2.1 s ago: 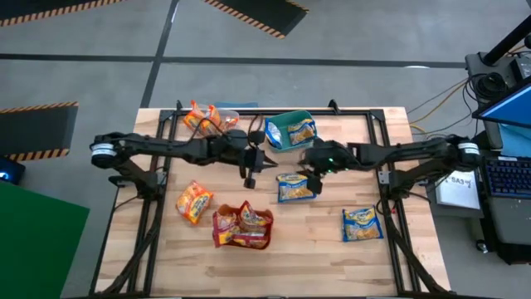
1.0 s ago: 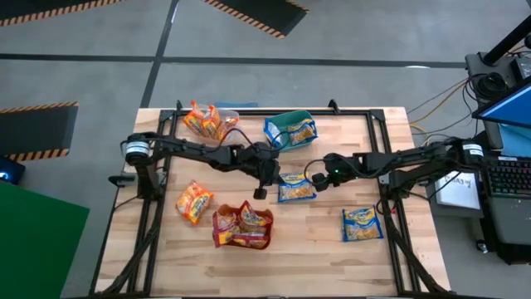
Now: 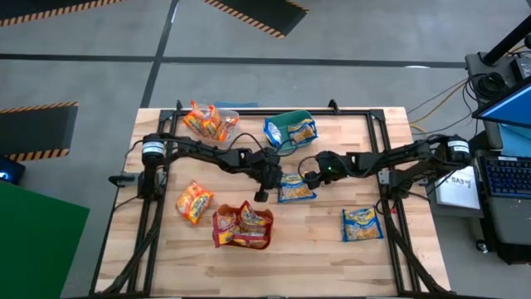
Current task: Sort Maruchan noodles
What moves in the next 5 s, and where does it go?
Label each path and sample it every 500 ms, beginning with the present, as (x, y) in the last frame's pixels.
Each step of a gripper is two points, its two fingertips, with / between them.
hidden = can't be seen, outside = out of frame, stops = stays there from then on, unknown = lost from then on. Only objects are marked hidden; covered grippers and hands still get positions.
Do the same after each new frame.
blue noodle packet: (295, 187) (294, 187) (293, 186) (291, 186) (294, 177) (296, 164) (295, 143) (290, 129) (285, 132) stops
robot's left gripper: (281, 188)/(281, 188) (280, 189)/(280, 189) (280, 189)/(280, 189) (279, 188)/(279, 188) (277, 179)/(277, 179) (268, 165)/(268, 165) (253, 153)/(253, 153) (245, 139)/(245, 139) stops
robot's right gripper: (303, 182)/(311, 178) (300, 183)/(309, 179) (288, 184)/(292, 181) (290, 182)/(291, 181) (290, 176)/(290, 176) (302, 157)/(303, 157) (302, 124)/(303, 124) (287, 121)/(287, 121) (283, 123)/(283, 123) (276, 120)/(281, 118) (266, 125)/(271, 122)

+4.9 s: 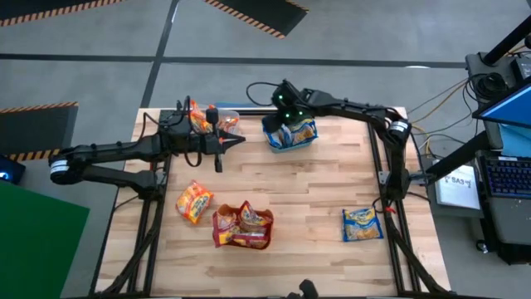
robot's left gripper: (245, 138)/(245, 138) (245, 138)/(245, 138) (243, 147)/(243, 147) (237, 140)/(237, 140) (200, 163)/(200, 163) (188, 176)/(191, 180) (184, 183)/(191, 191) (191, 189)/(198, 196) (198, 187)/(201, 191) (206, 181)/(206, 181) (197, 200)/(197, 200)
robot's right gripper: (269, 125)/(274, 122) (270, 124)/(274, 120) (272, 154)/(273, 148) (291, 154)/(291, 148) (300, 152)/(301, 147) stops

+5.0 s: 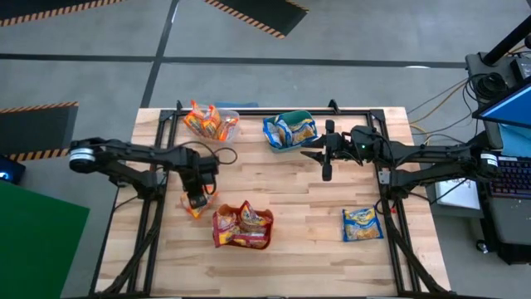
orange noodle packet: (198, 199) (202, 169) (202, 169) (202, 170) (202, 167) (202, 164) (208, 147) (219, 117) (220, 116) (219, 121) (219, 122)
robot's left gripper: (197, 200)/(197, 200) (214, 167)/(214, 167) (211, 160)/(215, 163) (199, 160)/(215, 169) (202, 161)/(216, 170) (206, 164)/(211, 168) (217, 150)/(218, 151) (228, 113)/(229, 113) (222, 116)/(223, 116) (222, 123)/(223, 123) (215, 114)/(221, 116)

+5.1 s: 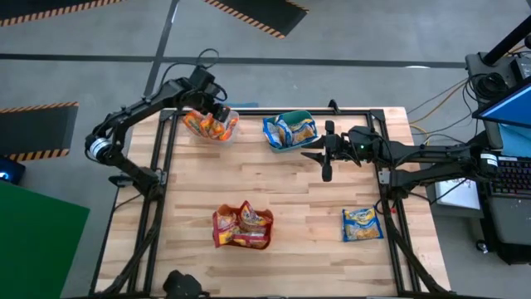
blue noodle packet: (362, 224) (362, 224) (362, 224) (362, 224) (362, 224) (362, 224) (361, 224) (359, 223) (352, 219) (329, 208) (328, 208)
robot's left gripper: (217, 111)/(223, 115) (216, 118)/(218, 120) (219, 118)/(221, 119) (225, 127)/(226, 129) (232, 140)/(233, 142) (233, 140)/(233, 142) (233, 140)/(233, 142) (235, 139)/(236, 141) (241, 142)/(241, 144) stops
robot's right gripper: (301, 153)/(301, 148) (301, 153)/(301, 148) (301, 153)/(301, 148) (310, 156)/(311, 151) (313, 166)/(313, 163) (347, 209)/(350, 207) (364, 231)/(367, 228) (316, 201)/(318, 196) (352, 229)/(354, 225) (326, 210)/(328, 206) (326, 195)/(329, 190)

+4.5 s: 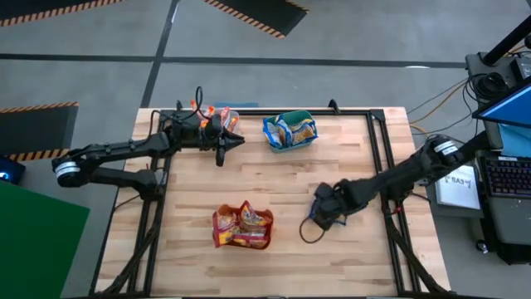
blue noodle packet: (329, 208) (328, 208) (327, 207) (326, 206) (324, 205) (317, 189) (305, 163) (298, 123) (296, 119) (295, 124) (295, 127)
robot's left gripper: (244, 139)/(244, 141) (244, 140)/(245, 142) (245, 139)/(245, 141) (245, 139)/(245, 141) (245, 138)/(245, 140) (245, 137)/(246, 138) (245, 124)/(245, 126) (238, 109)/(239, 111) stops
robot's right gripper: (326, 210)/(328, 206) (326, 195)/(329, 190) (326, 200)/(334, 187) (329, 205)/(333, 192) (325, 206)/(328, 198) (321, 203)/(322, 202) (304, 171)/(305, 169) (308, 118)/(310, 117) (302, 116)/(303, 115) (294, 120)/(295, 120) (293, 125)/(294, 124)

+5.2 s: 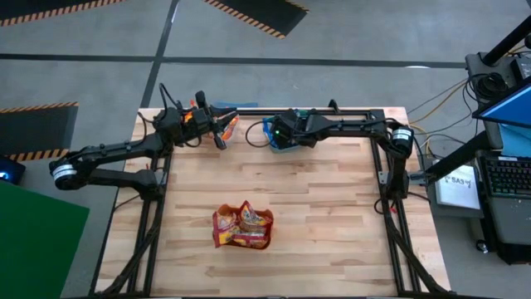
robot's left gripper: (237, 109)/(238, 111) (237, 109)/(238, 111) (237, 109)/(238, 111) (237, 109)/(238, 111) (237, 109)/(238, 111) (242, 125)/(242, 127) (229, 138)/(229, 140) (212, 145)/(213, 147) (204, 158)/(204, 160) (203, 169)/(203, 171) (206, 169)/(205, 172)
robot's right gripper: (293, 125)/(294, 124) (291, 122)/(297, 118) (297, 115)/(297, 114) (297, 123)/(297, 123) (294, 118)/(294, 118) (293, 151)/(293, 151) (316, 157)/(316, 157) (335, 159)/(335, 159) (338, 166)/(338, 166) (337, 170)/(337, 170) (336, 171)/(336, 171)

